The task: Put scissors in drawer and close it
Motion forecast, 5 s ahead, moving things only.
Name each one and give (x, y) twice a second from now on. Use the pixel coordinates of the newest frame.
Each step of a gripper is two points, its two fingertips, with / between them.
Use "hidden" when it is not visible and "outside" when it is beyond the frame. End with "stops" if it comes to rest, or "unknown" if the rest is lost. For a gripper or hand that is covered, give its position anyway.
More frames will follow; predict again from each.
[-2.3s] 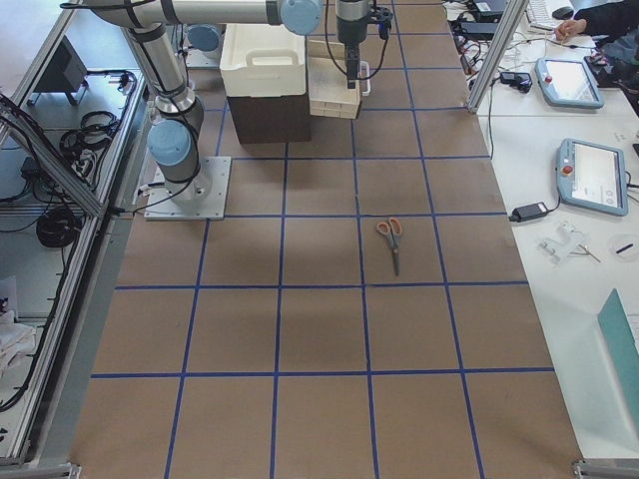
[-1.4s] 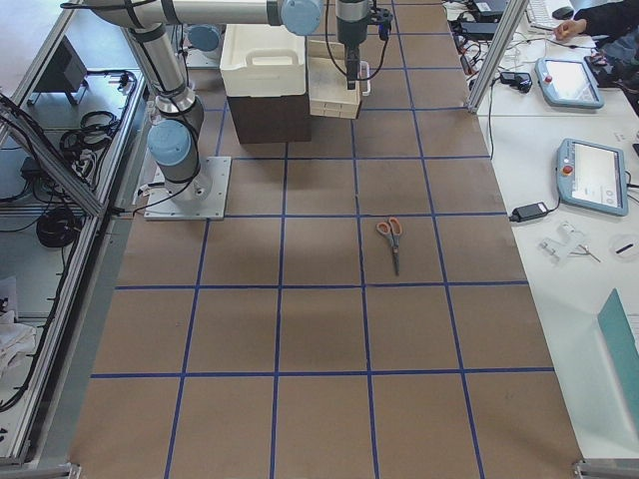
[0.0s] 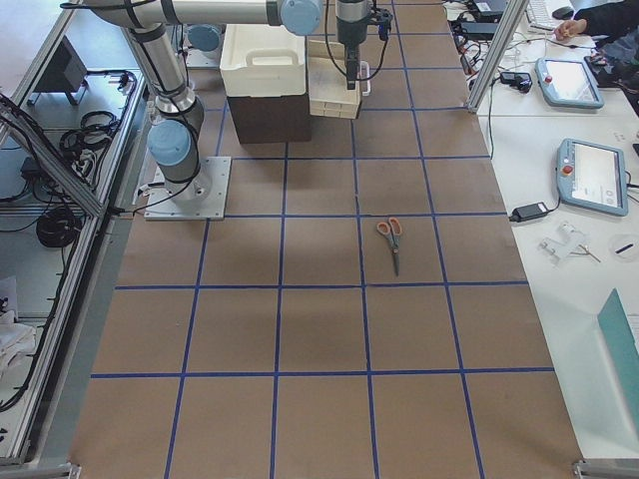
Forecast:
left gripper: (351, 89)/(351, 75) (351, 91)/(351, 77) (354, 95)/(354, 81) (357, 100)/(358, 85) (357, 124)/(369, 120) (357, 149)/(380, 155) (359, 176)/(391, 188) (368, 205)/(401, 210) (373, 221)/(405, 223) (378, 238)/(408, 236) (380, 247)/(410, 244)

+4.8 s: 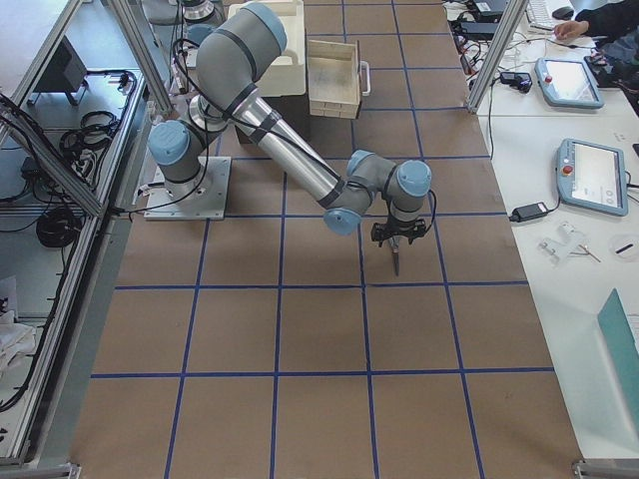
orange-handled scissors: (392, 241) (392, 241) (392, 241) (395, 239) (394, 219) (388, 177) (381, 134) (366, 95) (349, 72) (343, 71) (337, 70)
left gripper: (380, 246)/(410, 243) (380, 247)/(409, 245) (387, 247)/(403, 245) (392, 245)/(401, 244) (391, 224)/(400, 223) (384, 181)/(393, 181) (376, 138)/(386, 139) (362, 97)/(371, 99) (345, 73)/(354, 74) (339, 72)/(348, 73) (333, 71)/(342, 71)

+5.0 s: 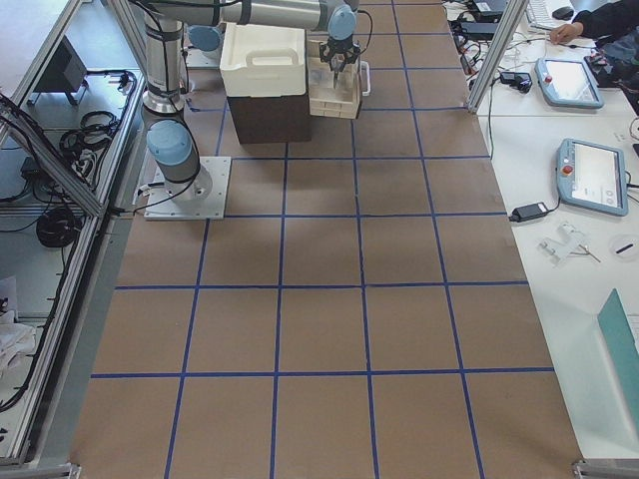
left gripper: (332, 71)/(341, 71) (329, 71)/(345, 72) (335, 71)/(354, 71) (359, 84)/(360, 76) (371, 93)/(363, 79) (367, 94)/(363, 80) (363, 94)/(361, 80) (358, 94)/(357, 80) stops
right gripper: outside outside outside outside outside outside outside outside (378, 51)/(375, 38) (380, 60)/(376, 46) (382, 68)/(376, 53)

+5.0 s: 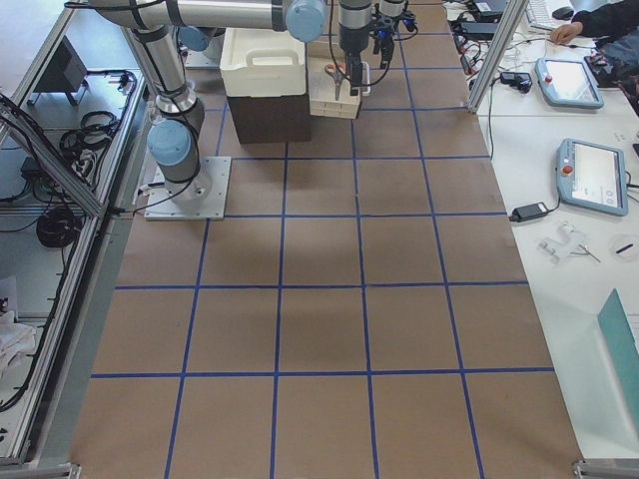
orange-handled scissors: (336, 78) (336, 78) (336, 78) (335, 78) (331, 77) (327, 76) (322, 75) (315, 75) (308, 75) hidden hidden
wooden drawer with white handle: (334, 79) (334, 79) (334, 79) (334, 79) (330, 78) (327, 78) (322, 77) (315, 77) (306, 77) (300, 77) (294, 77)
right gripper: (382, 69)/(376, 54) (380, 71)/(374, 57) (377, 74)/(372, 61) (374, 75)/(370, 63) (370, 73)/(366, 62) (366, 70)/(363, 61) (360, 68)/(358, 60) (351, 68)/(350, 60) (341, 68)/(340, 60) (335, 67)/(334, 59) (330, 66)/(329, 59)

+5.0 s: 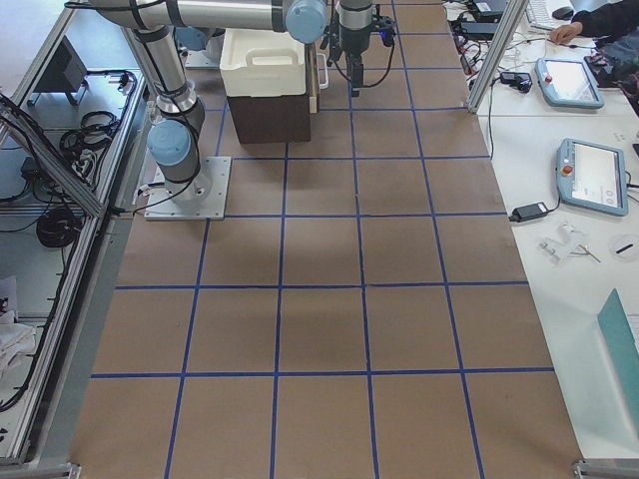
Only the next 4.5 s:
right gripper: (329, 66)/(329, 59) (323, 67)/(322, 60) (321, 66)/(320, 59) (320, 66)/(319, 59) (337, 51)/(335, 44) (342, 45)/(340, 37) (345, 39)/(344, 30) (349, 34)/(347, 25) stops

